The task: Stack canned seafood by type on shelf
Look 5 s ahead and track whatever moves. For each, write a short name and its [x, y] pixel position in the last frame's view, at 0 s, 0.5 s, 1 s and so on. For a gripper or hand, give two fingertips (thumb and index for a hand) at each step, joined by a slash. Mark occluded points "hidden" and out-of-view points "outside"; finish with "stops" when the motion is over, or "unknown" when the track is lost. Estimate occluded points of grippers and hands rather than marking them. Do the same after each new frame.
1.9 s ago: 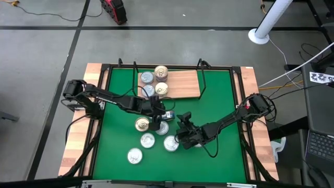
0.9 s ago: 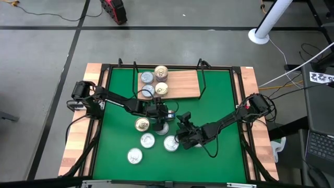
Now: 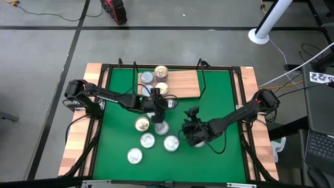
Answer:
gold-lidded can with teal label: [169, 104] [162, 87] stops
robot's left gripper: [166, 99]/[166, 106] [159, 84]/[160, 90] [157, 80]/[158, 86] [157, 81]/[158, 87] [157, 82]/[158, 88] [158, 83]/[159, 91] [158, 84]/[159, 93] [156, 86]/[156, 95] [161, 98]/[162, 107] [156, 112]/[159, 122] [147, 125]/[149, 132]

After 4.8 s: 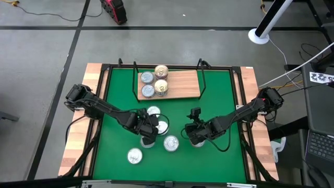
gold-lidded can with pink and blue label: hidden hidden [142, 124] [142, 124] [142, 124] [143, 123] hidden hidden hidden [157, 126] [161, 128]
robot's left gripper: [151, 121]/[153, 129] [146, 127]/[148, 134] [145, 126]/[148, 132] [144, 126]/[145, 130] [144, 128]/[145, 129] [144, 128]/[144, 128] [142, 123]/[142, 123] [149, 127]/[149, 127] [153, 130]/[153, 130] [161, 131]/[161, 131] [163, 131]/[163, 131]
robot's right gripper: [188, 125]/[187, 116] [188, 125]/[187, 117] [187, 125]/[186, 117] [187, 126]/[186, 117] [187, 126]/[186, 117] [187, 126]/[186, 117] [187, 126]/[186, 117] [185, 126]/[185, 118] [180, 128]/[180, 119] [179, 130]/[177, 121] [173, 133]/[171, 125]

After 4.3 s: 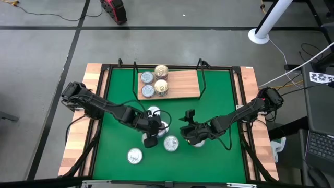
gold-lidded can with pink and blue label: [156, 125] [160, 127] [163, 129] [165, 130] [165, 131] [166, 131] [165, 129] [164, 126] [163, 108] [162, 83] [162, 72]
robot's left gripper: [158, 132]/[158, 132] [162, 130]/[162, 130] [163, 130]/[163, 130] [163, 130]/[163, 130] [163, 130]/[163, 130] [165, 131]/[165, 131] [165, 131]/[165, 131] [162, 126]/[162, 131] [150, 104]/[151, 109] [148, 91]/[149, 96] [147, 84]/[148, 89]
robot's right gripper: [180, 128]/[179, 119] [175, 134]/[173, 125] [172, 134]/[170, 125] [171, 134]/[169, 126] [168, 135]/[166, 127] [168, 134]/[166, 126] [168, 132]/[166, 127] [168, 130]/[166, 124] [163, 113]/[163, 107] [162, 83]/[162, 77] [163, 71]/[163, 64]

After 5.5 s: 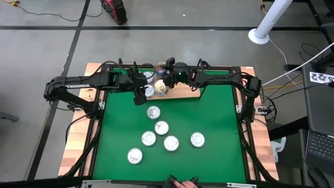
human hand: [177, 187]/[174, 182] [180, 184]/[176, 177] [174, 181]/[175, 175] [174, 180]/[176, 175] [175, 180]/[176, 175] [175, 179]/[176, 174] [174, 179]/[176, 174] [174, 179]/[176, 174] [174, 178]/[176, 174] [176, 178]/[178, 174] [182, 186]/[182, 181]
robot's right gripper: [161, 72]/[161, 66] [163, 69]/[163, 63] [163, 71]/[162, 64] [163, 71]/[162, 63] [163, 72]/[162, 63] [163, 72]/[162, 64] [163, 72]/[162, 63] [165, 74]/[163, 66] [165, 73]/[163, 65] [167, 74]/[165, 66] [172, 67]/[170, 59]

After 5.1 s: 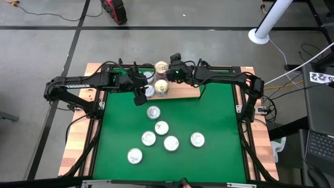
silver can with dark label: [153, 112] [153, 112] [153, 112] [153, 112] [153, 112] [153, 112] [154, 111] hidden hidden hidden [172, 107]
robot's left gripper: [147, 83]/[148, 88] [151, 94]/[151, 99] [156, 109]/[156, 113] [154, 117]/[154, 121] [155, 115]/[155, 119] [155, 116]/[154, 120] [155, 117]/[155, 118] [159, 118]/[159, 118] [165, 115]/[165, 115] [169, 115]/[169, 115] [171, 116]/[171, 116]
robot's right gripper: [174, 67]/[171, 59] [185, 74]/[185, 64] [193, 105]/[192, 95] [181, 120]/[179, 110] [175, 124]/[173, 115] [173, 123]/[170, 114] [171, 122]/[168, 114] [171, 121]/[168, 113] [171, 118]/[168, 111] [172, 115]/[169, 108] [174, 114]/[171, 108]

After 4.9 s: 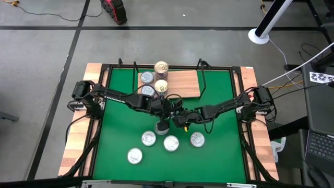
silver can with dark label: [172, 107] [173, 107] [174, 106] [175, 98] [176, 90] stops
robot's left gripper: [171, 115]/[171, 115] [171, 115]/[171, 116] [166, 111]/[166, 116] [165, 110]/[165, 115] [165, 110]/[165, 115] [165, 110]/[165, 115] [165, 111]/[165, 116] [163, 126]/[162, 131] [162, 133]/[161, 138] [162, 131]/[161, 136] [161, 128]/[161, 131]
robot's right gripper: [174, 114]/[171, 107] [174, 113]/[172, 109] [178, 108]/[176, 104] [180, 98]/[179, 94] [180, 92]/[179, 88] [180, 94]/[179, 87] [181, 94]/[179, 86] [181, 99]/[178, 91] [180, 115]/[177, 107] [180, 123]/[176, 114] [180, 123]/[176, 114]

